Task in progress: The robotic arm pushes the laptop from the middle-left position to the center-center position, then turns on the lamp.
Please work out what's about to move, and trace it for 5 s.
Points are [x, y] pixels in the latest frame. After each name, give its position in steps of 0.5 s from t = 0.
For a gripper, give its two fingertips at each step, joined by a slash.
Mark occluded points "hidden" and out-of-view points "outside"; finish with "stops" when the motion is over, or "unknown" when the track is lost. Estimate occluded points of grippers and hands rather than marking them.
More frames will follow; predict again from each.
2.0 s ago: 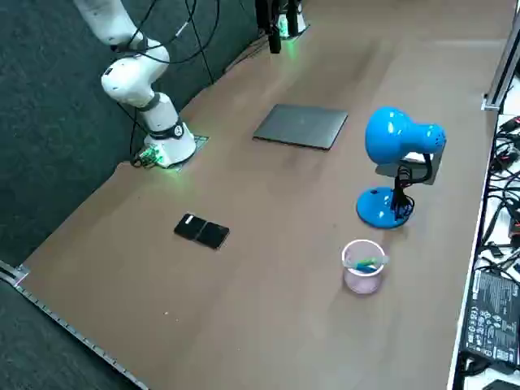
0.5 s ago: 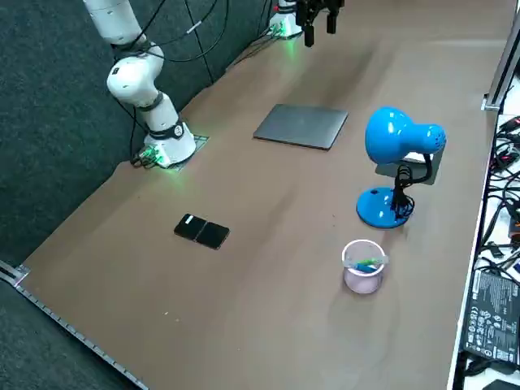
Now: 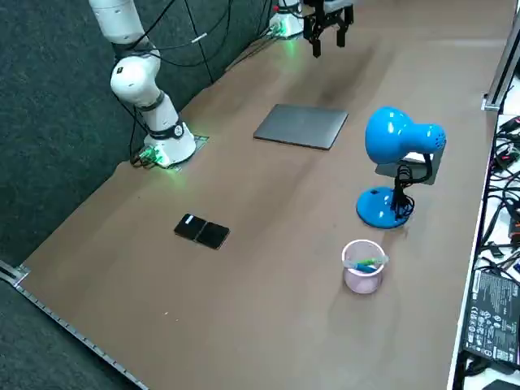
closed gray laptop: [301, 126] [301, 126] [301, 126] [301, 126] [301, 126] [301, 126] [299, 129] [298, 131] [297, 134] [292, 141] [288, 150]
black robot gripper: [317, 56]/[341, 46] [318, 66]/[342, 62] [319, 77]/[342, 77] [318, 87]/[340, 90] [312, 95]/[333, 99] [306, 104]/[326, 107] [304, 107]/[324, 110] [302, 109]/[321, 112] [299, 112]/[319, 116] [295, 119]/[315, 123] [290, 127]/[310, 130]

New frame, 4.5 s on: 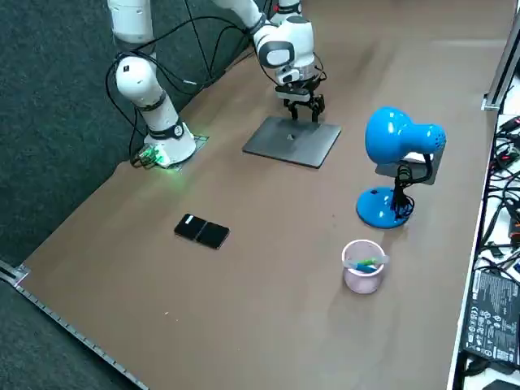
closed gray laptop: [292, 141] [288, 150] [283, 158] [280, 163] [278, 165] stops
black robot gripper: [295, 119]/[315, 123] [290, 127]/[310, 130] [284, 134]/[306, 138] [287, 136]/[309, 139] [293, 135]/[316, 136] [305, 138]/[327, 139] [330, 151]/[343, 150] [354, 163]/[360, 162] [360, 173]/[365, 171] [366, 183]/[370, 181] [371, 193]/[375, 190]

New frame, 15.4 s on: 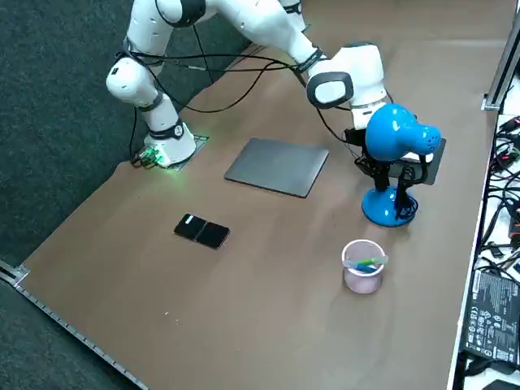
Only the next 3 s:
black robot gripper: [380, 192]/[384, 189] [379, 187]/[383, 185] [376, 176]/[381, 173] [370, 150]/[376, 146] [361, 124]/[369, 118] [336, 97]/[348, 85] [311, 70]/[327, 53]

